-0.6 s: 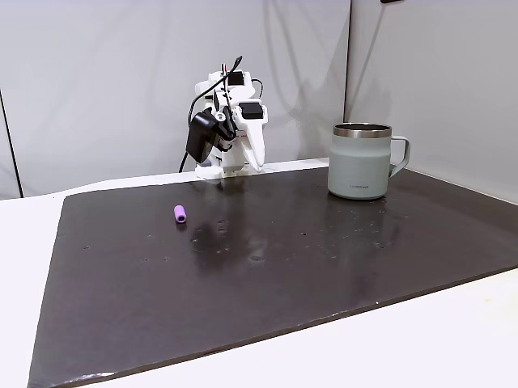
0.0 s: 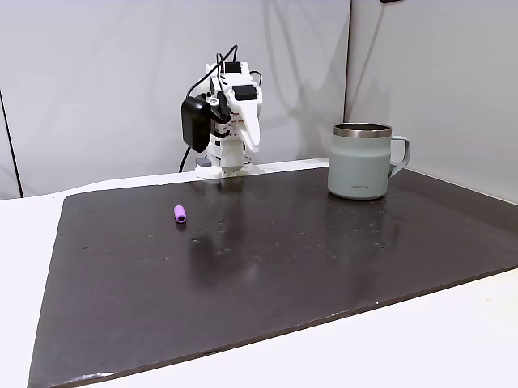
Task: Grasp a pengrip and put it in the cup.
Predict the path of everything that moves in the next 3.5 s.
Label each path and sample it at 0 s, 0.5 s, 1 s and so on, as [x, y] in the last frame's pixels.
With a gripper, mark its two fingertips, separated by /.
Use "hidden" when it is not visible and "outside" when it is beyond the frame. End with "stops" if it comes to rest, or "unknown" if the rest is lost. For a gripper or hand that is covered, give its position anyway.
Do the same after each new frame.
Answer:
purple pen grip: [180, 214] [180, 214] [180, 214] [180, 215] [187, 208] [222, 172] [297, 116] [348, 95]
white robot gripper: [257, 149]/[256, 153] [215, 166]/[227, 166] [173, 183]/[198, 180] [168, 203]/[189, 199] [178, 213]/[192, 209] [212, 178]/[225, 174] [294, 120]/[297, 116] [352, 97]/[344, 96]

